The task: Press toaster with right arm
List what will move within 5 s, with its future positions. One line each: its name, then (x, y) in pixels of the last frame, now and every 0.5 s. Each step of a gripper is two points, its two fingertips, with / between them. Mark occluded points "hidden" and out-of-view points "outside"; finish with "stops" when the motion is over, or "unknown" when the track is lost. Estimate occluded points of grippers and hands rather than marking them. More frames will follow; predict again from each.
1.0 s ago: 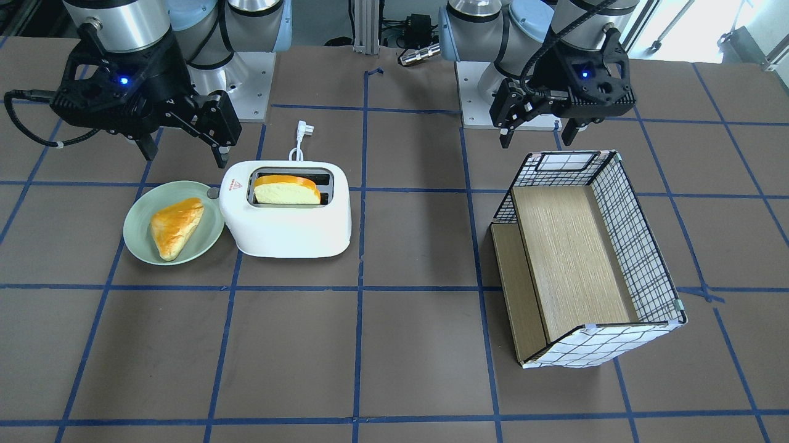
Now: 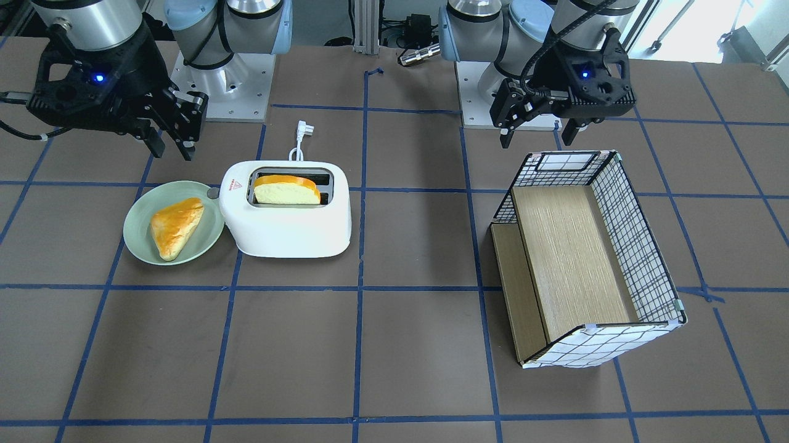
robot's right gripper: (194, 156)/(157, 153) (166, 144)/(166, 144) (178, 153)/(177, 153) (190, 170)/(190, 170) (204, 186)/(204, 187) (216, 190)/(215, 190) (220, 191)/(220, 191) (222, 197)/(222, 197) (220, 200)/(220, 200) (198, 189)/(198, 189) (133, 155)/(133, 156)

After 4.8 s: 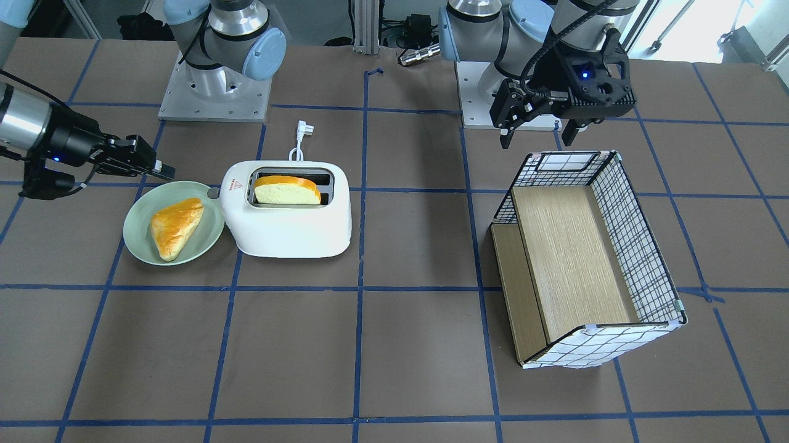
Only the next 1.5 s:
robot's right gripper: (171, 175)/(171, 175) (103, 133)/(103, 134) (160, 127)/(159, 127) (188, 152)/(177, 150)

